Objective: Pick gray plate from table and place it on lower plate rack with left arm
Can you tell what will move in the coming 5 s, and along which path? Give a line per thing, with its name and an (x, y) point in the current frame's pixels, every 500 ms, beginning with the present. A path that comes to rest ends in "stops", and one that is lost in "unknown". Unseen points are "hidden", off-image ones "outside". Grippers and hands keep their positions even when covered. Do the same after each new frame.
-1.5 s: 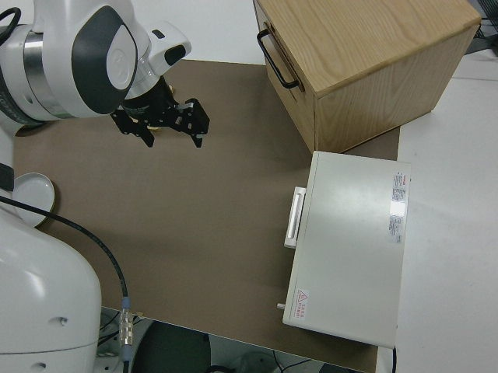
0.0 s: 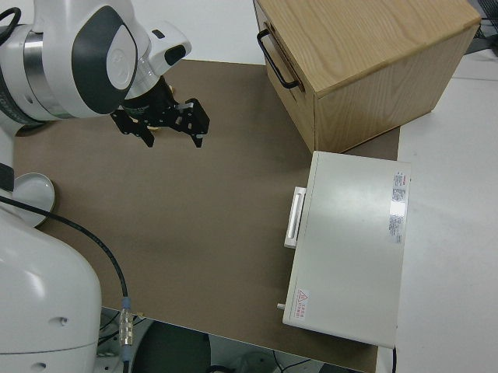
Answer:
gray plate: (28, 200) (28, 193) (27, 186) (27, 180) hidden hidden hidden hidden hidden hidden hidden

